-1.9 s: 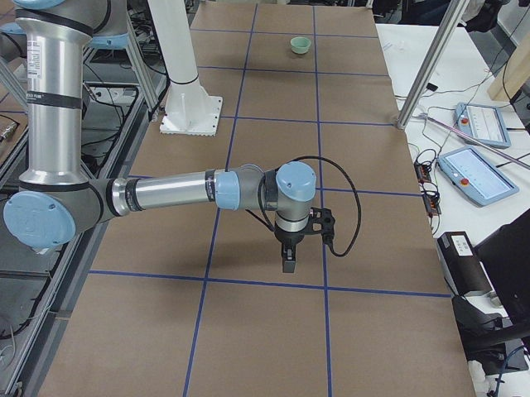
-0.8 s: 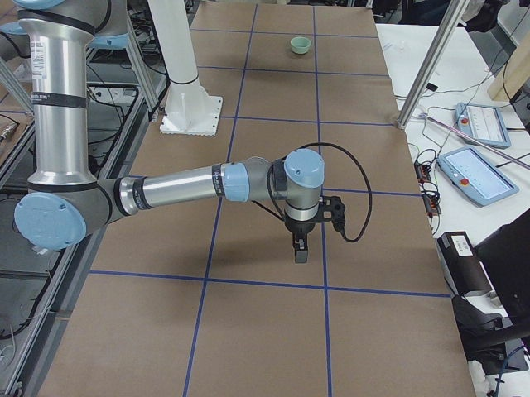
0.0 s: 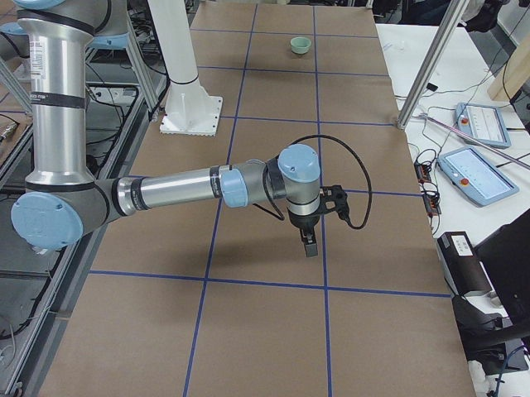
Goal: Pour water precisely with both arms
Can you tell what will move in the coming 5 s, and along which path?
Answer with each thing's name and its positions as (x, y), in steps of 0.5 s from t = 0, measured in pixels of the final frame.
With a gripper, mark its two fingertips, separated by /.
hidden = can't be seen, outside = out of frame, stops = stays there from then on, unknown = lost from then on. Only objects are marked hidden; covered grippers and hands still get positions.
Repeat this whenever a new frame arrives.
light green bowl: (301, 45) (301, 45) (301, 45) (301, 45) (301, 45) (302, 48) (299, 65) (296, 85) (295, 98) (295, 107) (295, 116)
robot's left gripper: outside (298, 2)/(293, 7) (301, 21)/(298, 28) (307, 33)/(304, 40) (305, 41)/(304, 45) (305, 44)/(304, 44) (308, 51)/(308, 51) (298, 82)/(298, 82) (297, 104)/(297, 104) (297, 107)/(297, 108) (306, 87)/(303, 95)

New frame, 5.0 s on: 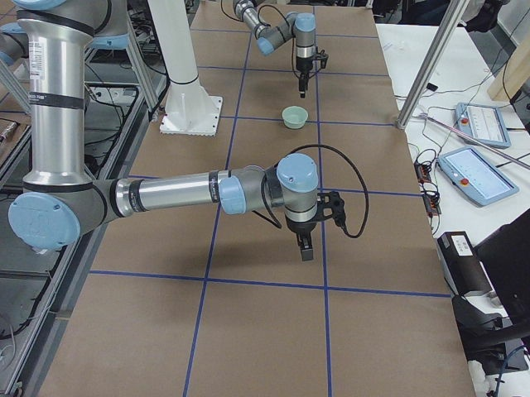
robot's left gripper: (307, 83)/(303, 91) (316, 31)/(310, 40) outside outside outside stops
robot's right gripper: (301, 227)/(306, 255) (305, 215)/(309, 242) (305, 181)/(305, 206) (295, 157)/(293, 179) (292, 159)/(284, 177) (287, 171)/(277, 187) (289, 181)/(280, 196) (291, 187)/(282, 202) (294, 189)/(284, 204) (300, 193)/(290, 208) (306, 196)/(296, 210)

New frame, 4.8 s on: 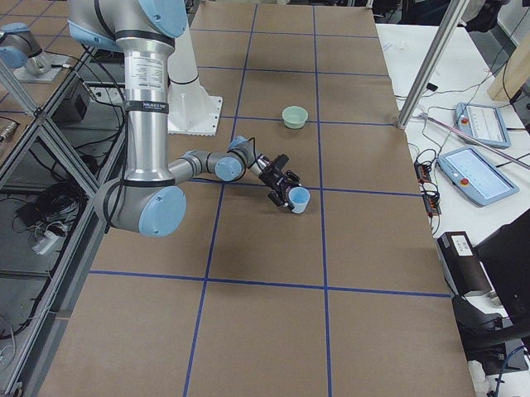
light blue cup: (298, 199) (301, 200) (304, 200) (304, 188) (303, 166) (302, 145) (298, 136) (294, 127) (291, 119) (289, 118) (286, 111)
robot's right gripper: (304, 194)/(294, 209) (307, 199)/(298, 213) (311, 201)/(303, 212) (315, 184)/(311, 196) (310, 160)/(312, 170) (297, 138)/(307, 145) (287, 122)/(299, 127) (285, 115)/(297, 120) (285, 119)/(297, 123) (285, 118)/(296, 122) (282, 111)/(293, 115)

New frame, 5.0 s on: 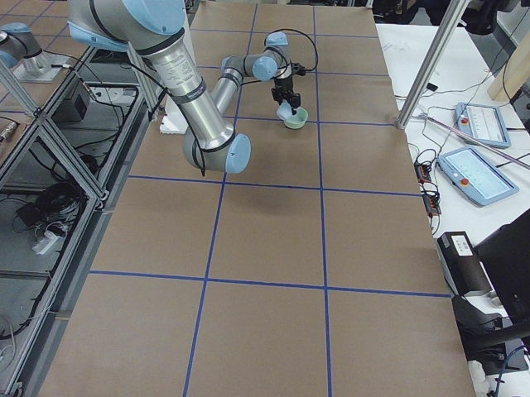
light blue cup: (286, 110) (285, 106) (284, 102) (283, 98) (285, 93) (287, 88) (291, 85) (301, 86) (316, 95) (324, 117) (324, 148)
robot's left gripper: outside outside outside outside outside outside outside outside outside (310, 6)/(303, 10) (309, 26)/(305, 31)
robot's right gripper: (282, 111)/(293, 115) (282, 110)/(293, 113) (280, 107)/(290, 110) (278, 103)/(289, 105) (279, 97)/(289, 99) (280, 96)/(290, 98) (286, 88)/(297, 90) (300, 89)/(309, 94) (316, 94)/(324, 101) (329, 114)/(333, 124) (333, 145)/(335, 157)

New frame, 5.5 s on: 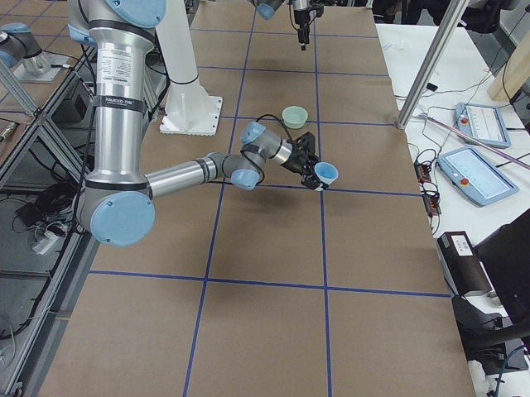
light blue cup: (324, 175) (307, 200) (304, 202) (302, 204) (300, 207) hidden hidden hidden hidden hidden hidden
robot's left gripper: (305, 49)/(302, 56) (302, 57)/(299, 64) (302, 58)/(299, 64) (301, 59)/(298, 65) (298, 64)/(297, 70) (293, 77)/(295, 85) (294, 89)/(296, 99) (293, 97)/(295, 106) (295, 109)/(295, 112) (294, 111)/(295, 111) (299, 103)/(299, 103)
robot's right gripper: (324, 180)/(325, 194) (311, 199)/(312, 213) (308, 198)/(308, 213) (307, 194)/(308, 212) (318, 196)/(321, 215) (326, 210)/(333, 233) (329, 232)/(340, 257) (317, 250)/(331, 277) (314, 253)/(327, 281) (314, 254)/(327, 282) (311, 258)/(323, 287)

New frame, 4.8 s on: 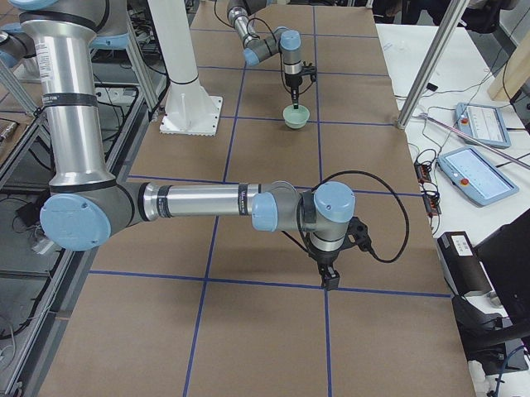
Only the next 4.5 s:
light green bowl: (296, 116) (298, 96) (301, 76) (298, 58) (296, 48) stops
robot's left gripper: (296, 108)/(296, 109) (301, 91)/(301, 91) (304, 68)/(304, 69) (302, 49)/(302, 49) (299, 41)/(299, 41) (299, 43)/(299, 43) (303, 40)/(299, 43) (313, 13)/(308, 19) outside outside

